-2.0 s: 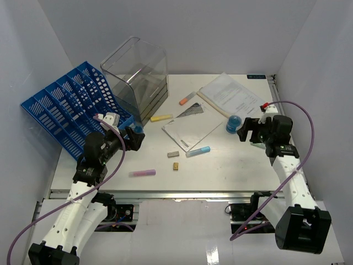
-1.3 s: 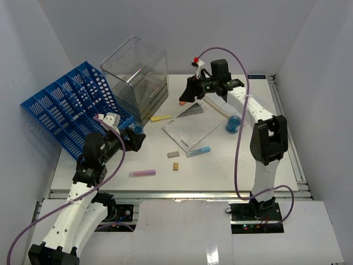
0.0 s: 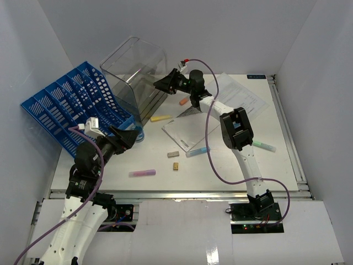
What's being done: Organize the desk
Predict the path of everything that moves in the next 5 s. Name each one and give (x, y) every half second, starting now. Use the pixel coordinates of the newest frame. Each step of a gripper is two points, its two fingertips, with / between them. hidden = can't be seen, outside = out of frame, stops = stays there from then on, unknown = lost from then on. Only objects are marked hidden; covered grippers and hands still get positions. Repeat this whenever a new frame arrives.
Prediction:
clear hinged lid: (140, 75) (140, 75) (140, 75) (140, 74) (139, 74) (140, 73) (144, 69) (146, 66) (148, 64) stops
robot's left gripper: (127, 135)/(138, 130) (127, 135)/(138, 130) (127, 134)/(138, 130) (128, 134)/(139, 129) (130, 133)/(140, 128) (133, 130)/(143, 124) (136, 117)/(147, 111) (147, 102)/(158, 98) (149, 92)/(158, 89) (155, 86)/(155, 86) (151, 82)/(151, 82)
robot's right gripper: (154, 84)/(155, 87) (154, 84)/(156, 87) (156, 86)/(158, 88) (155, 86)/(156, 88) (153, 88)/(154, 89) (156, 88)/(156, 88) (170, 77)/(170, 77) (171, 78)/(171, 78) (171, 77)/(171, 77) (168, 84)/(171, 87) (207, 115)/(221, 106)

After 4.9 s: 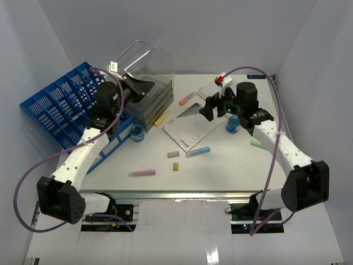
clear hinged lid: (148, 62) (148, 61) (148, 61) (148, 61) (147, 58) (146, 55) stops
small blue jar: (233, 124) (233, 124) (233, 124) (229, 121) (174, 98) (161, 83) (153, 89) (150, 91) stops
robot's left gripper: (152, 83)/(152, 82) (147, 81)/(147, 80) (148, 81)/(148, 81) (149, 81)/(149, 81) (148, 79)/(148, 79) (146, 73)/(146, 73) (145, 70)/(146, 70) (146, 71)/(146, 70) (146, 71)/(146, 71) stops
robot's right gripper: (200, 110)/(212, 101) (233, 129)/(247, 123) (227, 125)/(240, 120) (225, 123)/(235, 119) (168, 103)/(173, 91) (156, 85)/(166, 78) (149, 91)/(163, 83) (156, 121)/(160, 106) (142, 153)/(151, 140) (128, 141)/(141, 132) (125, 138)/(140, 130)

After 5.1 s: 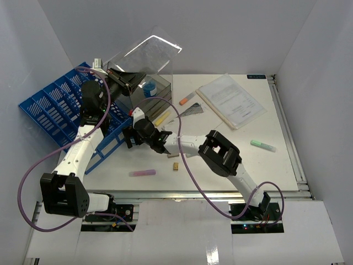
clear hinged lid: (146, 54) (146, 54) (146, 54) (146, 54) (146, 54) (146, 57) (147, 63) (147, 70) (148, 81) stops
small blue jar: hidden hidden (151, 128) (148, 97) (141, 97) (139, 99) (139, 101) (140, 101) (145, 101) stops
robot's left gripper: (146, 74)/(146, 73) (146, 75)/(146, 74) (145, 74)/(145, 74) (145, 74)/(145, 74) (145, 74)/(145, 73) (146, 74)/(146, 74) (146, 83)/(147, 83) (149, 110)/(156, 100) (148, 137)/(159, 127) (134, 137)/(146, 136) (132, 141)/(142, 139)
robot's right gripper: (126, 139)/(140, 131) (132, 143)/(142, 135) (151, 126)/(157, 118) (148, 94)/(153, 93) (138, 94)/(145, 93) (135, 99)/(146, 94) (165, 128)/(169, 119) (183, 133)/(188, 122) (188, 136)/(194, 126) (171, 114)/(177, 114) (162, 101)/(165, 103)

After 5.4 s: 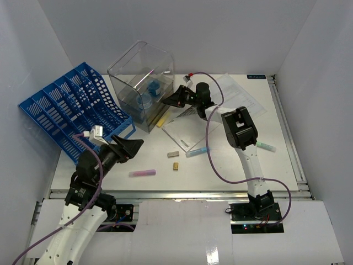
clear plastic drawer: (153, 103) (161, 108) (168, 112) stops
pink highlighter: (142, 173) (142, 173) (142, 173) (142, 173) (142, 173) (142, 173) (144, 172) (150, 160) hidden hidden hidden
robot's left gripper: (133, 144)/(143, 140) (136, 150)/(144, 145) (142, 159)/(152, 152) (143, 152)/(157, 149) (135, 174)/(140, 162) (136, 177)/(141, 165) (143, 174)/(145, 169) (145, 165)/(147, 162) (173, 137)/(176, 139) (172, 106)/(175, 109) (166, 103)/(175, 110)
robot's right gripper: (163, 101)/(164, 102) (174, 108)/(174, 108) (179, 113)/(183, 116) (192, 127)/(196, 117) (205, 155)/(207, 138) (206, 155)/(210, 139) (209, 152)/(214, 137) (212, 151)/(216, 136) (212, 151)/(217, 136) (213, 157)/(216, 140) (210, 162)/(208, 144)

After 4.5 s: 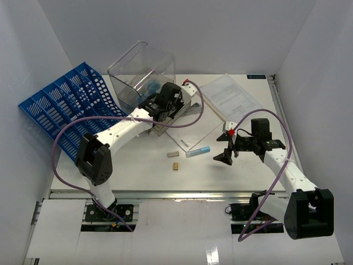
blue highlighter: (198, 152) (198, 152) (198, 152) (197, 148) (191, 123) hidden (172, 110) stops
green highlighter: hidden hidden hidden hidden (263, 146) hidden hidden (263, 146) (263, 146) (263, 145) (248, 141)
robot's left gripper: (172, 106)/(175, 109) (166, 103)/(175, 110) (147, 111)/(165, 119) (131, 135)/(148, 143) (130, 143)/(146, 150) (130, 144)/(147, 150) (132, 144)/(148, 151) (134, 144)/(149, 151) (137, 145)/(152, 153) stops
robot's right gripper: (213, 157)/(216, 140) (210, 162)/(208, 144) (204, 164)/(198, 147) (201, 157)/(199, 151) (203, 153)/(202, 149) (177, 95)/(177, 90) (173, 106)/(172, 91) (214, 116)/(220, 100) (267, 154)/(276, 141) (270, 151)/(274, 142) (256, 147)/(257, 143)

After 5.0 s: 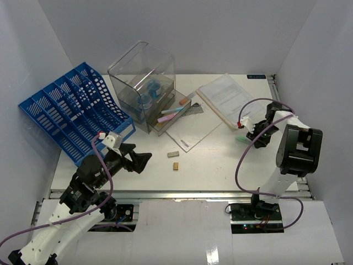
clear plastic drawer: (168, 112) (168, 112) (168, 112) (168, 112) (168, 112) (165, 110) (159, 107) (156, 105) (155, 104) stops
blue highlighter: (172, 110) (172, 110) hidden (172, 110) hidden hidden hidden hidden (163, 102) stops
green highlighter: (248, 141) hidden (171, 112) (170, 112) hidden hidden hidden hidden hidden hidden hidden
robot's left gripper: (136, 145)/(151, 153) (137, 145)/(151, 154) (136, 145)/(151, 154) (162, 151)/(162, 151) (184, 132)/(187, 134) (170, 114)/(181, 124) (165, 113)/(176, 123) (164, 117)/(172, 125) (163, 119)/(168, 123) (161, 116)/(167, 121) (164, 119)/(167, 122)
robot's right gripper: (256, 147)/(257, 143) (205, 123)/(205, 119) (181, 107)/(178, 93) (201, 121)/(203, 109) (211, 145)/(211, 142) (213, 142)/(214, 139) stops

